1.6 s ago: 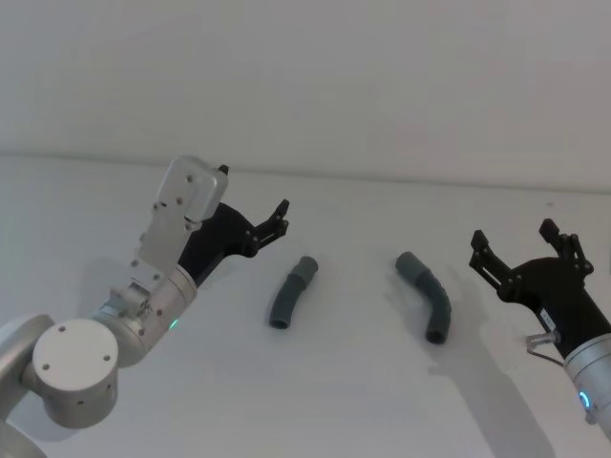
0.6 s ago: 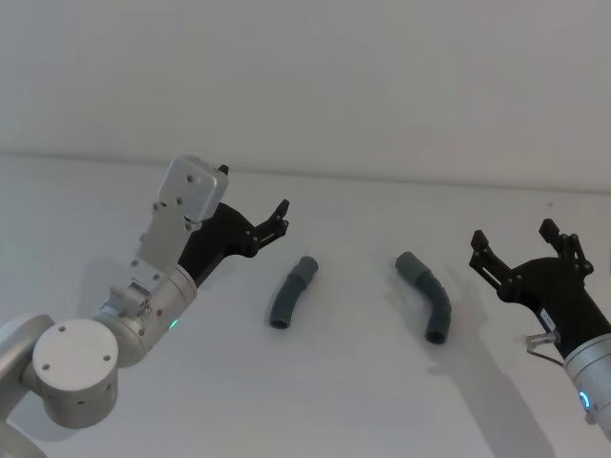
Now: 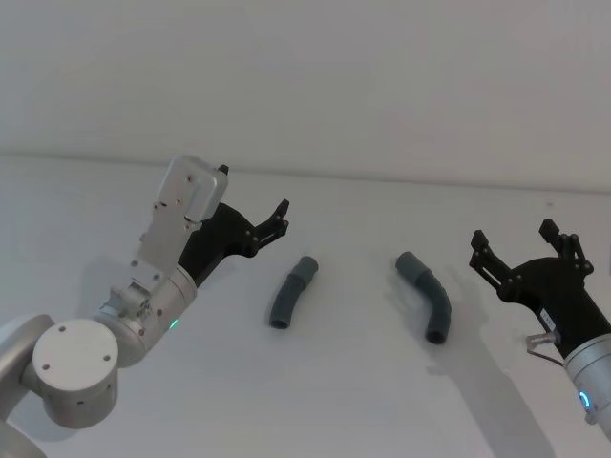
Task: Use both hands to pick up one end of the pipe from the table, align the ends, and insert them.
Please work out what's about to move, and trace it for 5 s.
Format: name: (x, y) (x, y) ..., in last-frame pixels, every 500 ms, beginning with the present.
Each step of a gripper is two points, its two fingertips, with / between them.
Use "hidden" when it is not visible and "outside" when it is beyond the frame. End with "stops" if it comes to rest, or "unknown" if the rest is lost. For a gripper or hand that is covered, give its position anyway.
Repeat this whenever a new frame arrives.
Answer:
left gripper: (223, 168)/(285, 202) (223, 168)/(285, 202) (223, 168)/(285, 202) (224, 170)/(286, 204) (227, 183)/(286, 213) (230, 195)/(287, 221) (249, 216)/(301, 244) (266, 224)/(318, 253) (276, 242)/(328, 272) (277, 252)/(330, 283) (275, 257)/(328, 287)
right gripper: (478, 233)/(548, 221) (478, 233)/(548, 221) (478, 233)/(548, 221) (476, 233)/(546, 221) (466, 236)/(534, 222) (455, 239)/(522, 222) (449, 242)/(514, 226) (442, 247)/(504, 230) (424, 260)/(483, 239) (410, 274)/(466, 249) (398, 285)/(453, 258)

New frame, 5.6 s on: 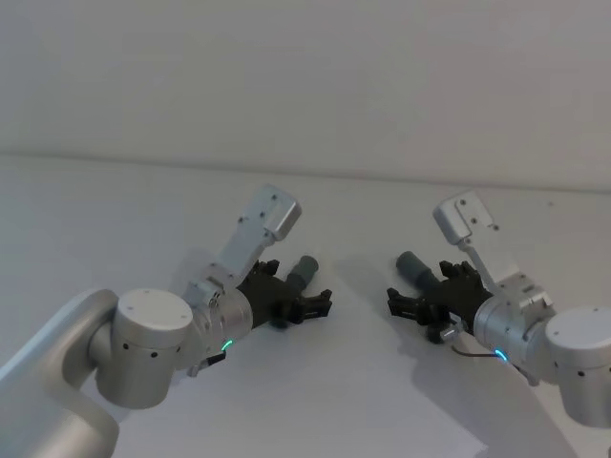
gray hose with white connector: (294, 289) (294, 289) (295, 289) (300, 289) (300, 290) (303, 286) (317, 267) (331, 247) (345, 233) (349, 224) (350, 219)
gray hose with open socket: (429, 294) (428, 294) (426, 294) (418, 295) (414, 296) (419, 292) (440, 279) (462, 266) (475, 248) (479, 237) (478, 236)
left gripper: (276, 262)/(328, 292) (280, 267)/(331, 297) (283, 269)/(328, 297) (292, 275)/(319, 292) (296, 278)/(316, 290) (299, 274)/(318, 287) (313, 254)/(330, 271) (327, 234)/(342, 255) (345, 219)/(353, 243) (354, 210)/(355, 235) (357, 206)/(356, 231)
right gripper: (390, 291)/(443, 263) (389, 292)/(442, 268) (388, 290)/(438, 271) (394, 288)/(427, 275) (402, 287)/(423, 279) (408, 284)/(428, 276) (428, 270)/(449, 260) (448, 256)/(469, 245) (460, 240)/(479, 225) (461, 235)/(476, 216) (459, 238)/(472, 217)

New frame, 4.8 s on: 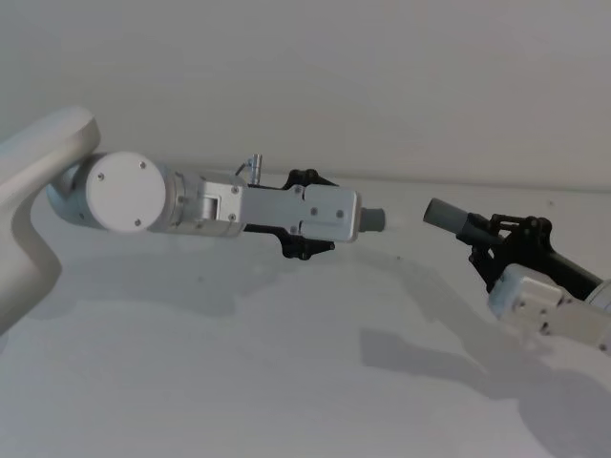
gray hose with white connector: (348, 220) (353, 217) (359, 212) (361, 207) stops
gray hose with open socket: (478, 236) (478, 236) (486, 231) (502, 228) (508, 231) (499, 228) (488, 217) (482, 211) stops
left gripper: (355, 207)/(354, 232) (360, 204)/(358, 230) (365, 197)/(362, 225) (368, 192)/(365, 222) stops
right gripper: (459, 238)/(472, 217) (460, 239)/(472, 218) (468, 234)/(480, 213) (485, 232)/(496, 210) (493, 238)/(503, 213) (484, 237)/(494, 210) (473, 226)/(482, 199) (467, 220)/(477, 193) stops

